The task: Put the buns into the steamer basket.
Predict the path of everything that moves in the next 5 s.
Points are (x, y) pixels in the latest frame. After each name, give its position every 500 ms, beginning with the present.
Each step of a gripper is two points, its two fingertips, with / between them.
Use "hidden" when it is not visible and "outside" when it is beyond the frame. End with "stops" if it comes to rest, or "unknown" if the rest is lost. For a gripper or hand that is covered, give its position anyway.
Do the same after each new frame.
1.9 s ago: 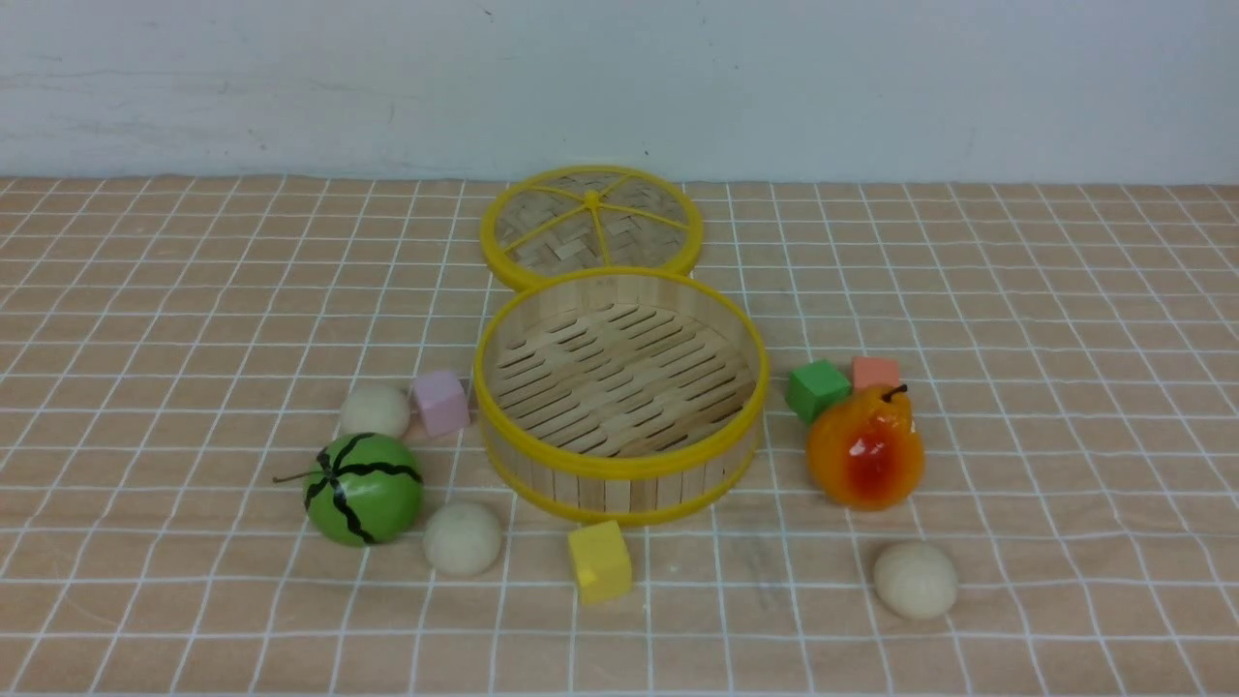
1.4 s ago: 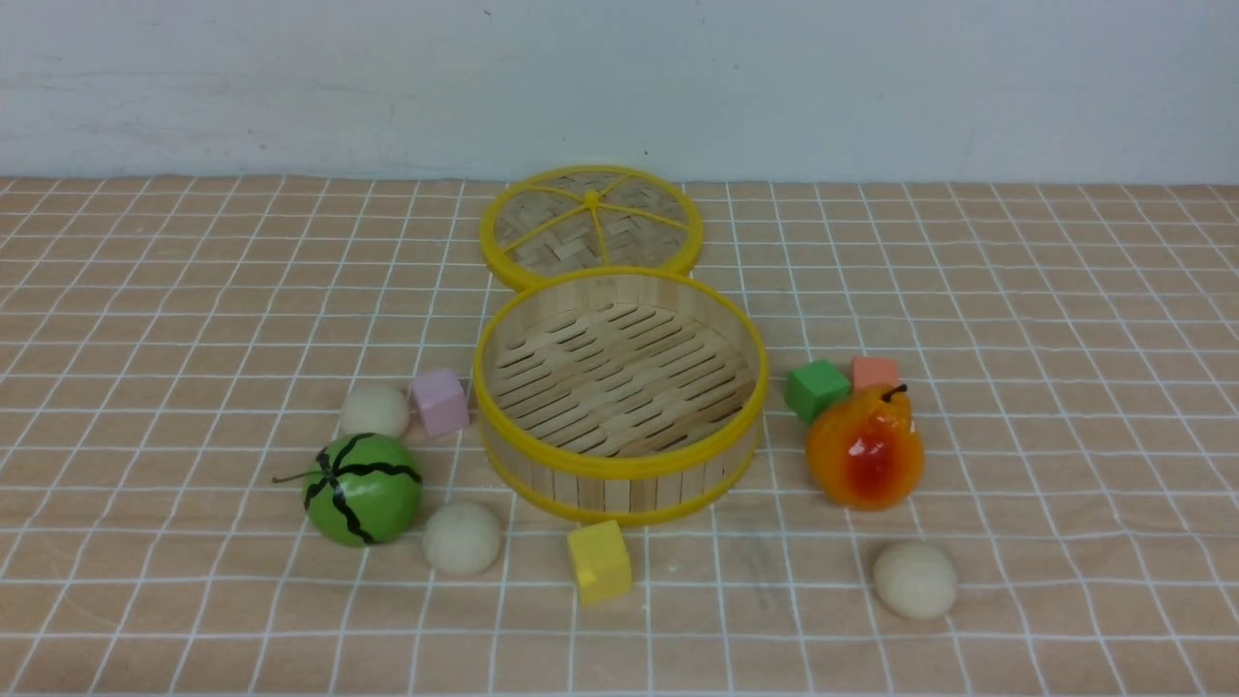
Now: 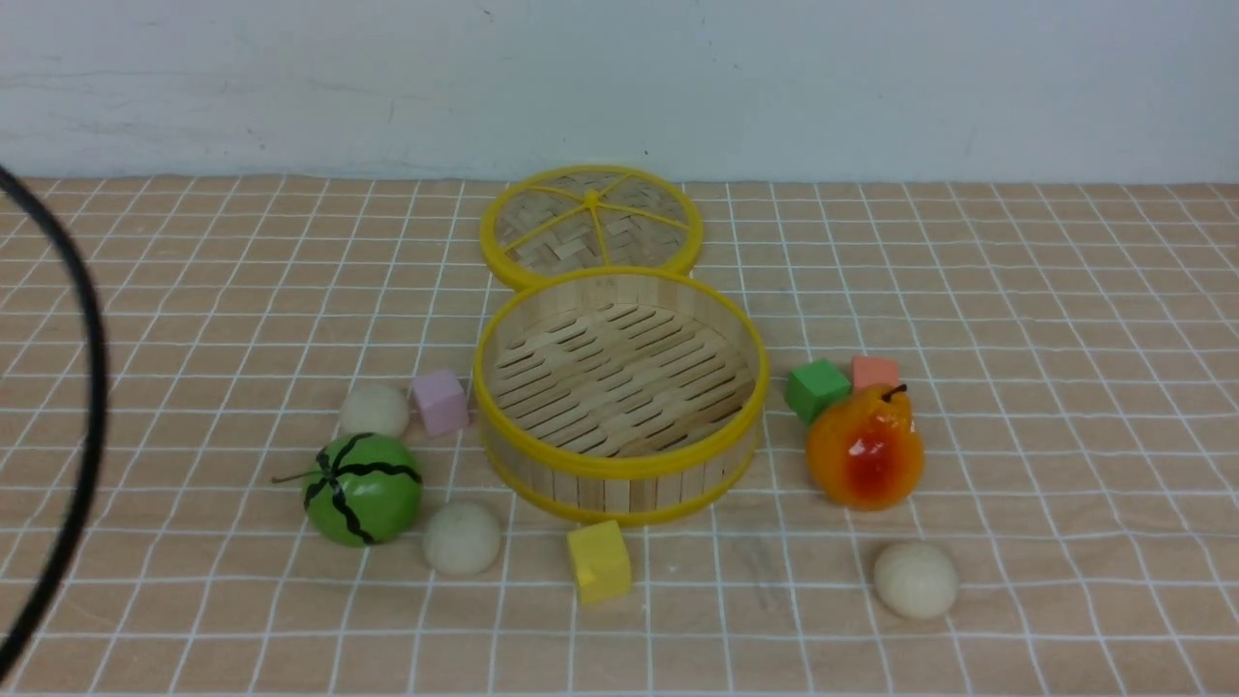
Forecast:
white bun: (376, 412) (376, 412) (376, 412) (376, 413) (378, 403) (418, 345) (554, 327) (561, 367) stops
robot's left gripper: outside (210, 398)/(241, 391) (346, 352)/(378, 347) (367, 378)/(399, 375) (372, 407)/(401, 404) (403, 289)/(403, 289) (577, 338)/(579, 338) (528, 324)/(583, 318) (411, 277)/(484, 278) (432, 477)/(483, 486) (470, 487)/(507, 498)

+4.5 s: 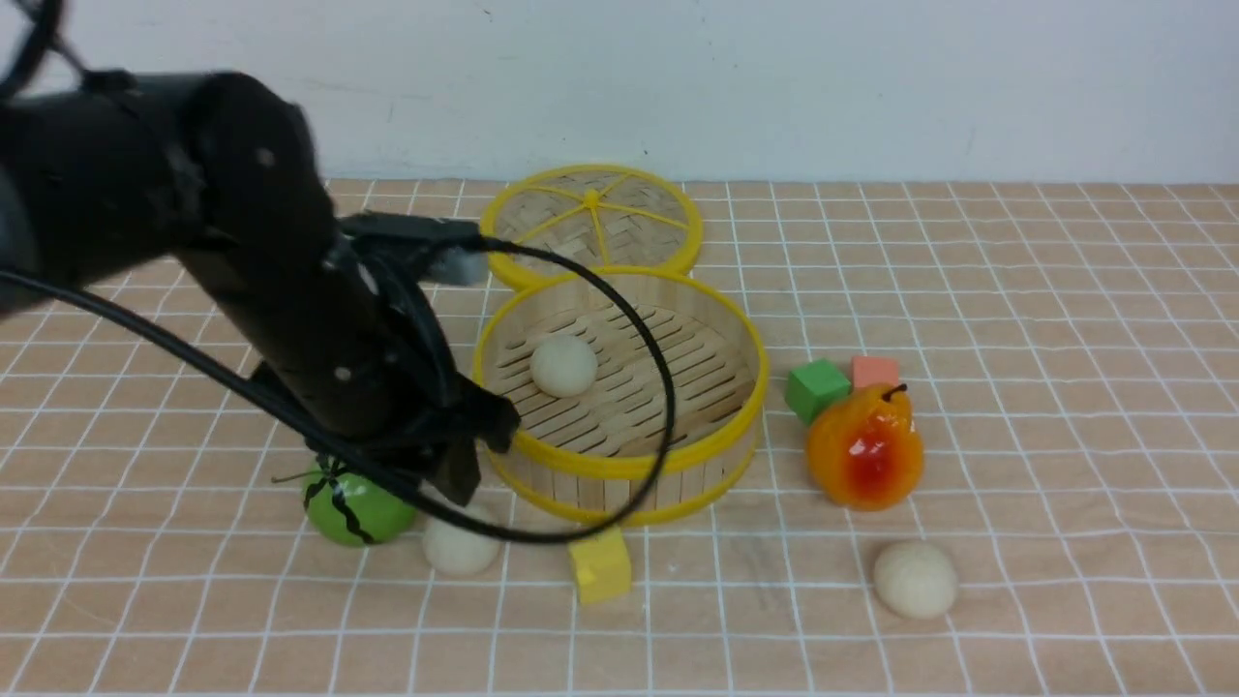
white bun: (463, 538) (463, 538) (472, 516) (482, 494) (547, 449) (612, 404) (633, 391) stops
robot's left gripper: (432, 477)/(483, 486) (470, 487)/(507, 498) (466, 513)/(499, 525) (502, 468)/(502, 468) (642, 316)/(642, 316) (635, 374)/(664, 373) (523, 169)/(615, 173) (80, 92)/(80, 92) outside outside outside

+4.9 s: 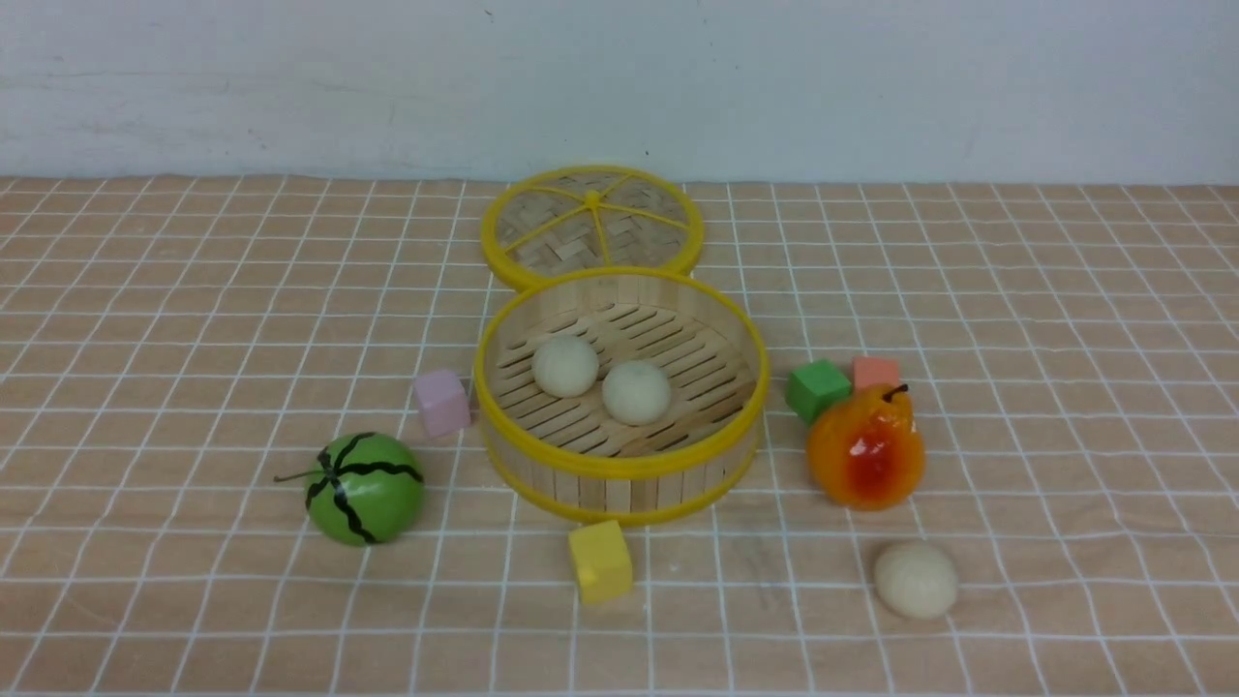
robot's right gripper: outside outside outside outside outside outside outside outside (948, 480)/(988, 474) (891, 559)/(927, 552) (903, 569)/(920, 565)

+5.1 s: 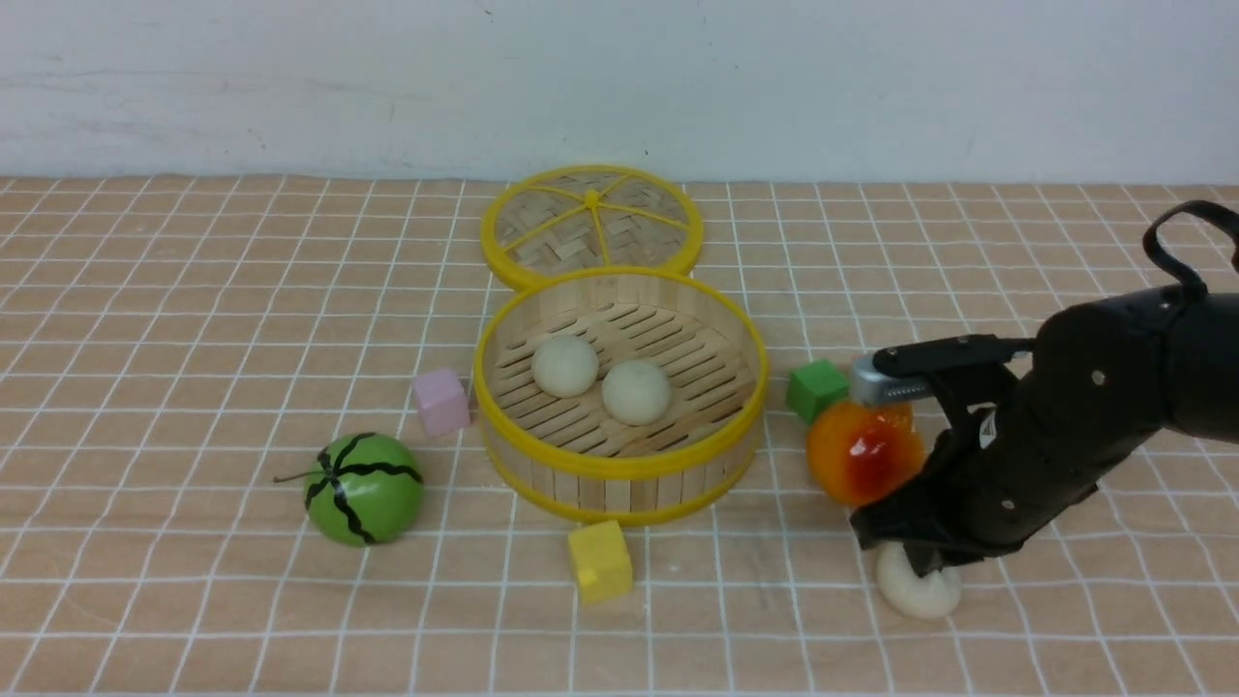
white bun: (918, 579) (772, 402) (704, 331) (705, 348) (707, 364) stops
robot's right gripper: (910, 565)/(915, 564) (759, 319)/(761, 319) (711, 348)/(725, 348) (729, 241)/(794, 238) (1199, 184)/(1200, 184) outside outside outside outside stops

